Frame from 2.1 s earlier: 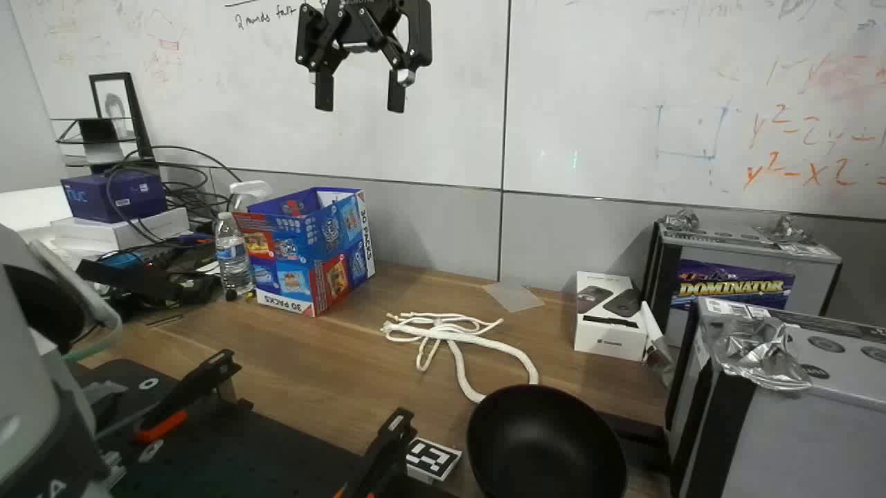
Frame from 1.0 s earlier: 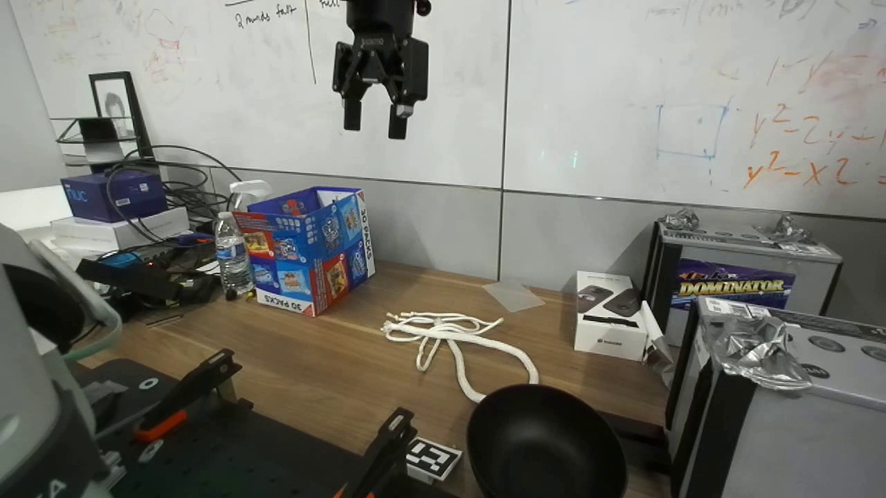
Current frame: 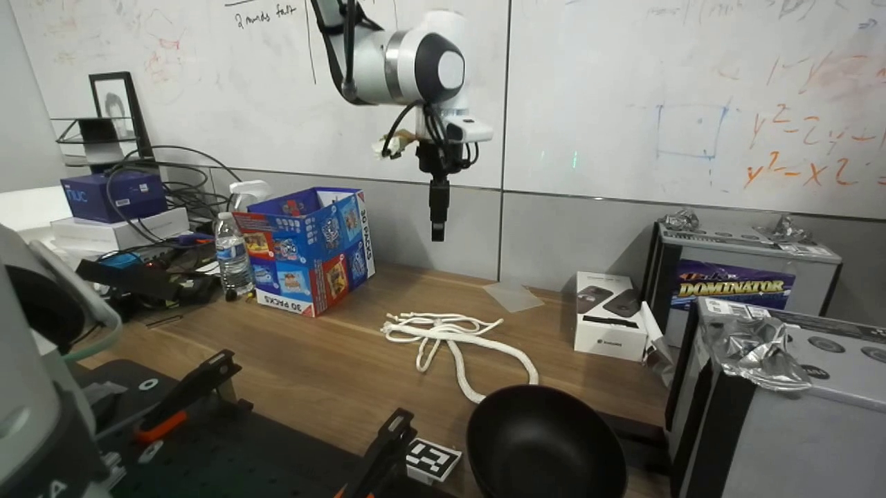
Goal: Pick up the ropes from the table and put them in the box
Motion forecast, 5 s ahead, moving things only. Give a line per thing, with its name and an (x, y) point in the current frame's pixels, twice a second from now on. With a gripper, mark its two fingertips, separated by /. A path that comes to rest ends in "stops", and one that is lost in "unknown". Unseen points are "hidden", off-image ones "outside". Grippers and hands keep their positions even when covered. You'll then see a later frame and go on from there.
gripper: (438, 238)/(438, 222) (434, 273)/(449, 258) (433, 297)/(448, 281) (449, 309)/(459, 290) (452, 322)/(460, 302) (448, 324)/(453, 304) (448, 325)/(451, 306) (446, 326)/(449, 308) stops

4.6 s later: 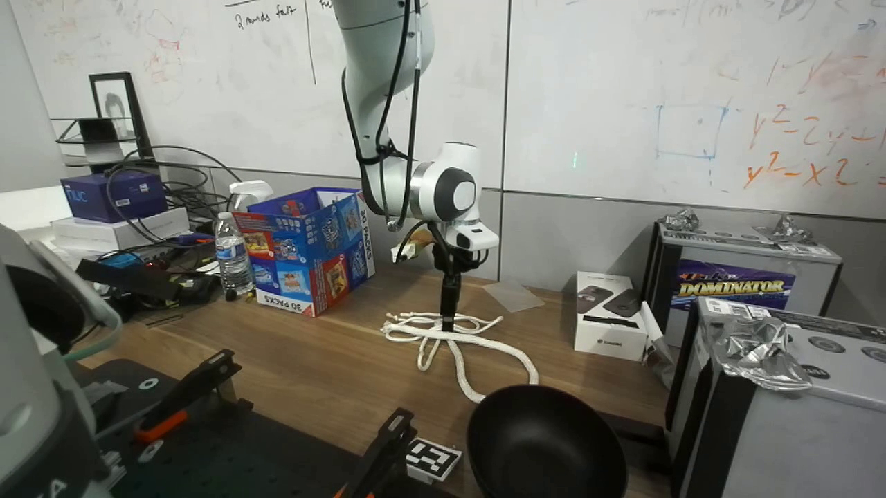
thin white rope: (440, 333) (441, 333) (443, 328) (444, 321) (444, 307) (443, 292) (407, 230) (362, 157) (316, 104) (304, 132) (302, 156)
thick white rope: (469, 356) (469, 356) (470, 351) (471, 346) stops
gripper: (449, 329)/(451, 310) (449, 332)/(452, 313) (450, 331)/(453, 313) (453, 326)/(455, 317) (456, 323)/(456, 321) (449, 293)/(449, 292) (419, 217)/(418, 216) (370, 128)/(369, 127) (324, 73)/(322, 73) (311, 99)/(310, 99) (311, 132)/(309, 131)

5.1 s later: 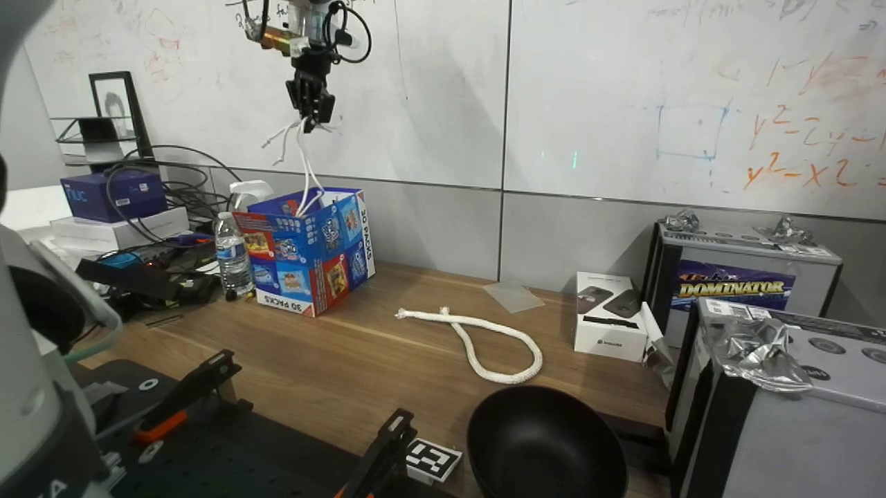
gripper: (311, 135)/(309, 134) (305, 156)/(303, 155) (302, 167)/(299, 166) (313, 172)/(293, 165) (356, 164)/(326, 156) (408, 165)/(377, 163) (467, 214)/(430, 210) (511, 266)/(472, 257) (538, 312)/(497, 296) (547, 343)/(504, 323) (547, 364)/(505, 342)

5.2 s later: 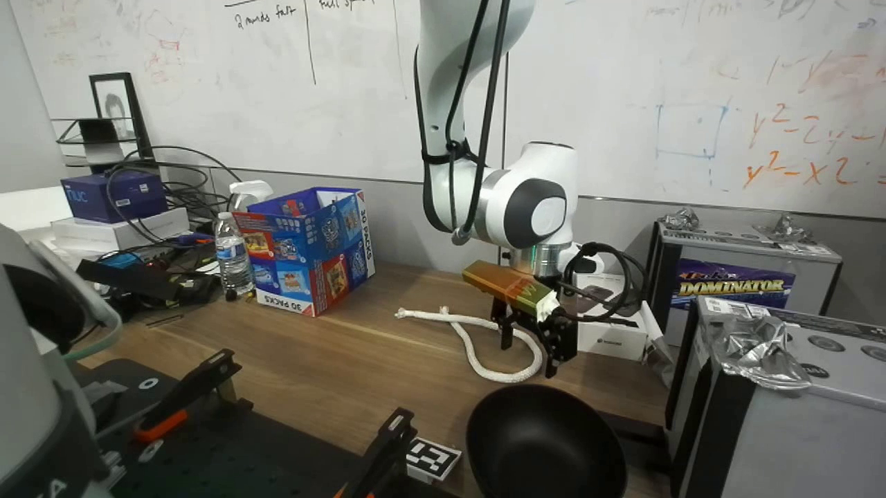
thick white rope: (476, 343) (476, 343) (476, 343) (476, 343) (465, 334) (440, 310) (409, 263) (381, 214) (355, 172) (330, 130) (307, 117)
gripper: (549, 370)/(507, 346) (549, 378)/(508, 352) (546, 384)/(506, 357) (542, 384)/(509, 361) (531, 373)/(521, 367) (499, 337)/(495, 334) (446, 235)/(442, 232) (394, 147)/(390, 145) (350, 76)/(345, 75) (329, 61)/(325, 61) (315, 55)/(311, 55)

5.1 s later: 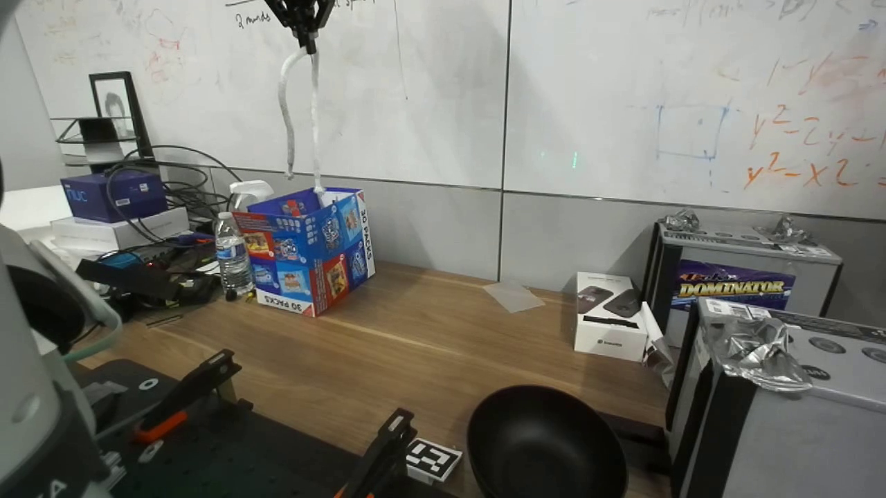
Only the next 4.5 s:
thick white rope: (302, 118) (303, 127) (299, 145) (307, 166) hidden hidden hidden hidden hidden hidden
gripper: (313, 54)/(309, 54) (313, 68)/(308, 67) (312, 92)/(308, 92) (316, 102)/(305, 101) (326, 99)/(293, 97) (335, 76)/(291, 83) (332, 61)/(281, 77) (352, 77)/(287, 80) (387, 78)/(313, 76) (388, 79)/(313, 76)

